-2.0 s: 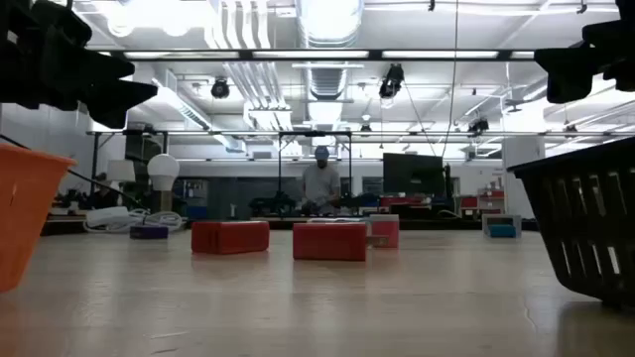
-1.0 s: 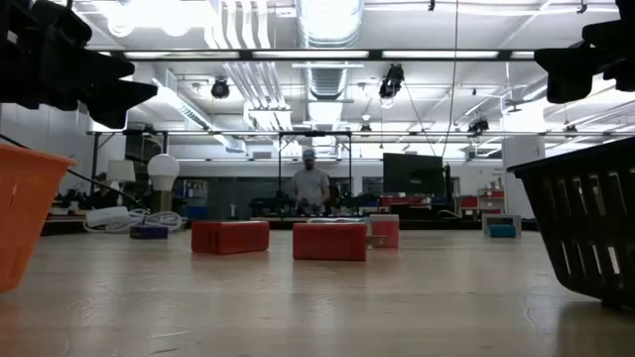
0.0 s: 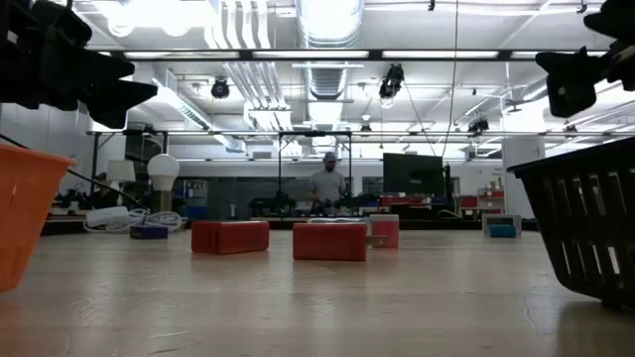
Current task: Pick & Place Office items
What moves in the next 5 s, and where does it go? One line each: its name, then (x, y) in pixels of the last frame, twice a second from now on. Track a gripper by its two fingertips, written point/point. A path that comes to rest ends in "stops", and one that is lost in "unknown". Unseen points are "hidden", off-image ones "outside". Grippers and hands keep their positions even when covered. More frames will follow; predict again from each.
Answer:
robot's right gripper: (587, 17)/(539, 56) outside/(520, 30) outside/(512, 16) outside/(509, 7) outside outside/(494, 3) (441, 17)/(449, 44) (433, 92)/(440, 109) (426, 147)/(432, 154) (401, 173)/(401, 173) (384, 207)/(381, 206)

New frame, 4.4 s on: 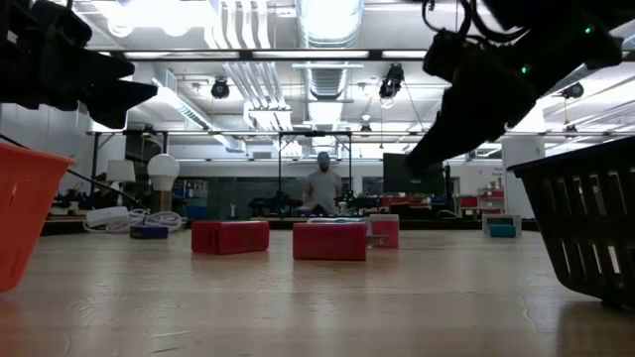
pink and white charger: (384, 231) (384, 231) (384, 231) (384, 231) (384, 231) (451, 148) (517, 64) (570, 60) (615, 110) hidden hidden
robot's right gripper: (404, 168)/(405, 170) (385, 200)/(382, 200) (380, 226)/(378, 223) (376, 230)/(375, 227) (376, 229)/(376, 227) (395, 147)/(394, 154) (488, 12)/(478, 44) (624, 18)/(597, 72) outside outside outside

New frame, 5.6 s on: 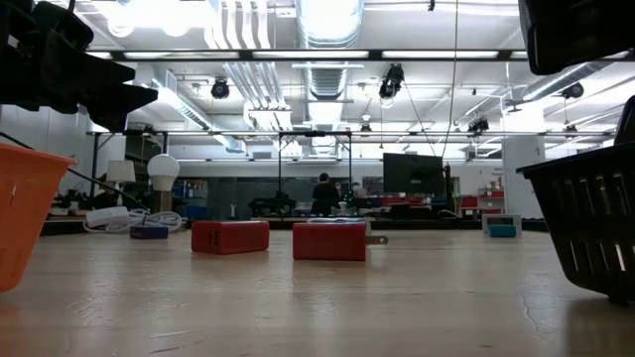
robot's right gripper: outside outside outside (574, 81)/(572, 125) (439, 129)/(457, 149) (369, 150)/(390, 161) (336, 146)/(357, 154) (340, 172)/(361, 178) (341, 204)/(362, 212) (339, 238)/(360, 241) (327, 245)/(349, 248)

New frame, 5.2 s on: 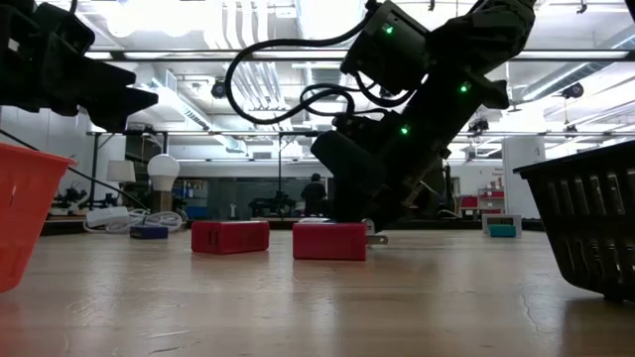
white charger: (357, 232) (357, 232) (356, 232) (355, 232) (361, 179) (364, 147) hidden hidden hidden hidden hidden
robot's right gripper: (329, 247)/(351, 249) (334, 250)/(352, 251) (337, 252)/(351, 254) (331, 243)/(346, 245) (331, 184)/(345, 189) (356, 134)/(367, 144) (441, 85)/(440, 104) (602, 35)/(584, 77) outside outside outside

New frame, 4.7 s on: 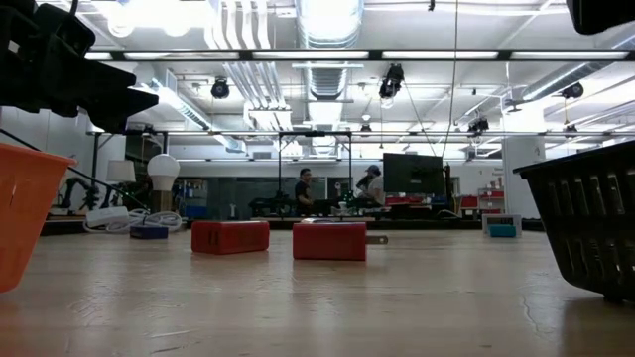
robot's right gripper: outside outside outside outside outside outside outside outside (619, 130)/(628, 188) (477, 103)/(493, 136) (388, 123)/(419, 148)

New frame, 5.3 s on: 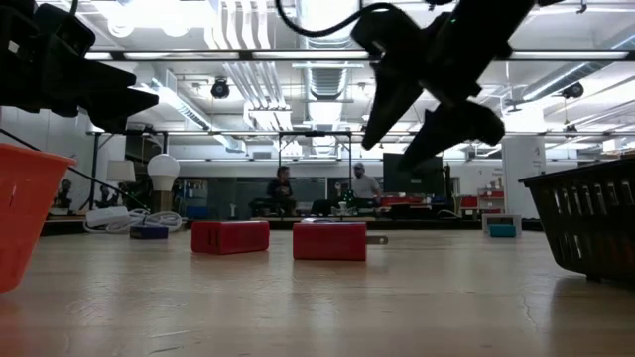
pale pink charger: (316, 234) (316, 234) (316, 234) (319, 234) (322, 234) (323, 234) (323, 234) (331, 207) (369, 144) (470, 82) (610, 49)
robot's right gripper: (364, 151)/(397, 172) (311, 170)/(347, 187) (294, 211)/(334, 216) (297, 230)/(338, 233) (300, 238)/(337, 239) (307, 240)/(332, 241) (309, 240)/(330, 241) (312, 212)/(332, 213) (350, 142)/(367, 146) (480, 72)/(489, 90) outside

